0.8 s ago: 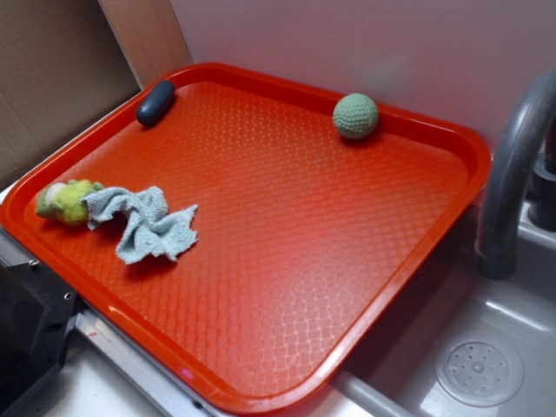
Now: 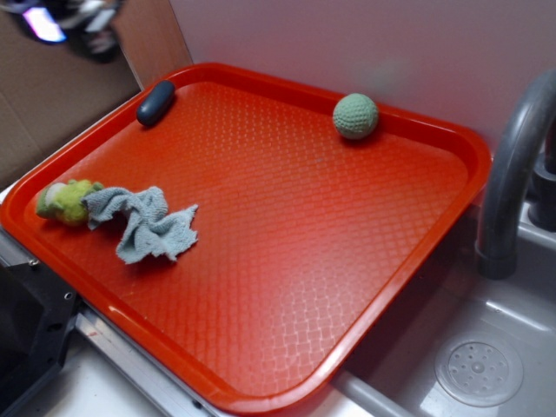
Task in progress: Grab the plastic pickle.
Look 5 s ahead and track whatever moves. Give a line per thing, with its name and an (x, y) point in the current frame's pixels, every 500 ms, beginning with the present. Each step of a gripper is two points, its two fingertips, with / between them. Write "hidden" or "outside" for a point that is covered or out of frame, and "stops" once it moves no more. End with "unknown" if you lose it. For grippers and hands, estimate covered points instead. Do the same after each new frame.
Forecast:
dark green plastic pickle: (156, 102) (156, 102) (156, 102) (156, 102) (156, 102) (156, 102) (156, 102) (156, 102) (160, 102) (177, 96) (181, 95)
robot's right gripper: (60, 34)/(103, 48) (145, 64)/(191, 63) (145, 63)/(191, 63) (124, 86)/(173, 80) (107, 114)/(156, 108) (140, 108)/(188, 108) (146, 113)/(194, 117) (139, 105)/(185, 106) (149, 94)/(195, 97) (163, 108)/(208, 113) (164, 121)/(193, 125)

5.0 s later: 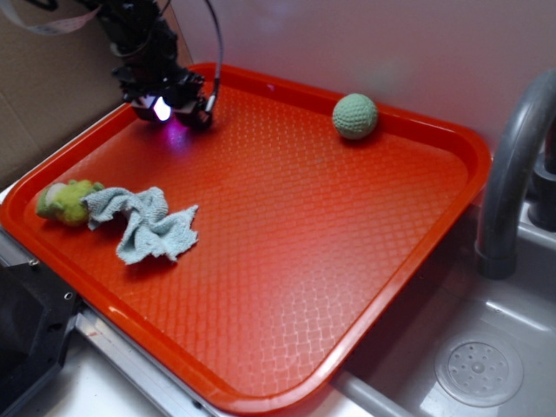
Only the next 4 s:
dark green plastic pickle: (181, 95) (183, 94) (183, 94) (183, 94) (183, 94) (183, 94) (199, 83) (199, 86) (186, 99)
robot's right gripper: (164, 121)/(193, 125) (163, 128)/(176, 131) (161, 125)/(173, 127) (165, 80)/(197, 75) (168, 86)/(218, 79) (170, 104)/(219, 100) (189, 94)/(231, 91) (195, 93)/(223, 92) (192, 100)/(220, 100)

